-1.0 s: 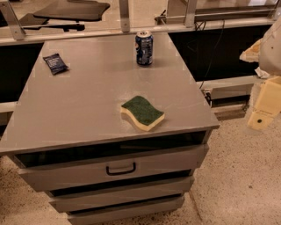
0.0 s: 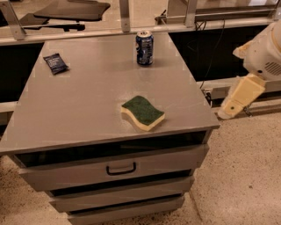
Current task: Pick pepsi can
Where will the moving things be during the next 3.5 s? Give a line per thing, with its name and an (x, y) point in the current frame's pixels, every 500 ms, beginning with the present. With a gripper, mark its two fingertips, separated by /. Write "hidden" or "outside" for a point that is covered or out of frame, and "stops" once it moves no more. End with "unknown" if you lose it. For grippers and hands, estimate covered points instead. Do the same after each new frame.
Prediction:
blue Pepsi can: (144, 48) (144, 48) (144, 48) (144, 48) (144, 48) (145, 47) (148, 43) (151, 38)
robot gripper: (223, 116)/(234, 52) (194, 90)/(213, 39) (170, 71)/(191, 31) (150, 60)/(171, 27) (138, 58)/(158, 29) (133, 55)/(150, 30) (138, 49)/(151, 29) (143, 43)/(152, 28)

